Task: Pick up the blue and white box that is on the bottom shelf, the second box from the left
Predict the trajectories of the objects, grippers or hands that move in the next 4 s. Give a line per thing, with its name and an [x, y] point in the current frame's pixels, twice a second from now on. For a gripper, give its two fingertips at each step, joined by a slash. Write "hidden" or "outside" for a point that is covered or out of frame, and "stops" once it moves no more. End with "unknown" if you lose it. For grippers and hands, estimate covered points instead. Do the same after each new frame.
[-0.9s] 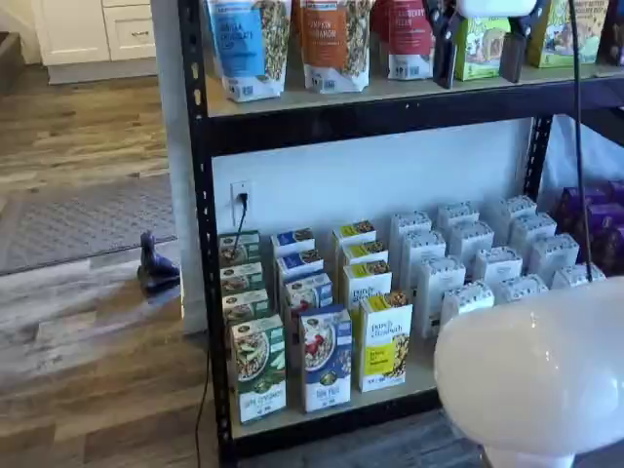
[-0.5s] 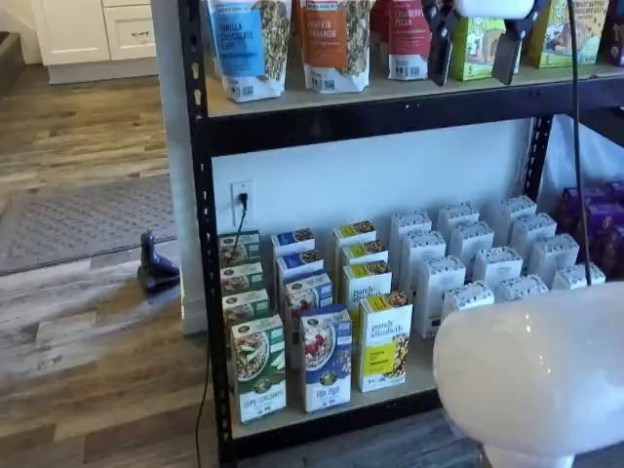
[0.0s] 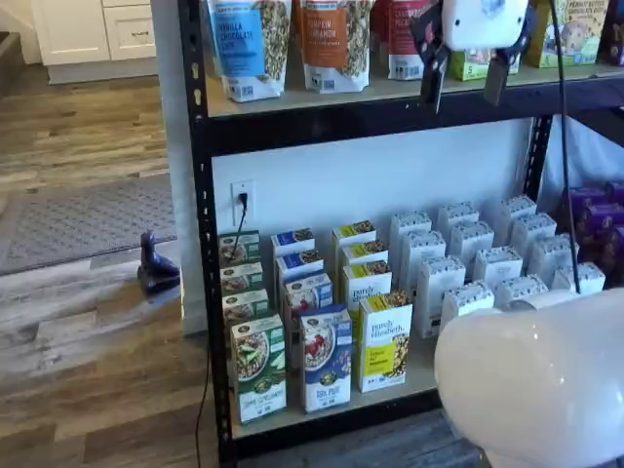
robot gripper: [430, 111]/[492, 103] [413, 155]/[473, 150] [398, 197]/[455, 192] [385, 247]/[438, 240] [371, 287]/[422, 278] [357, 324]/[406, 314] [344, 354]/[392, 343] [338, 355]/[384, 342] [330, 349]/[373, 337]

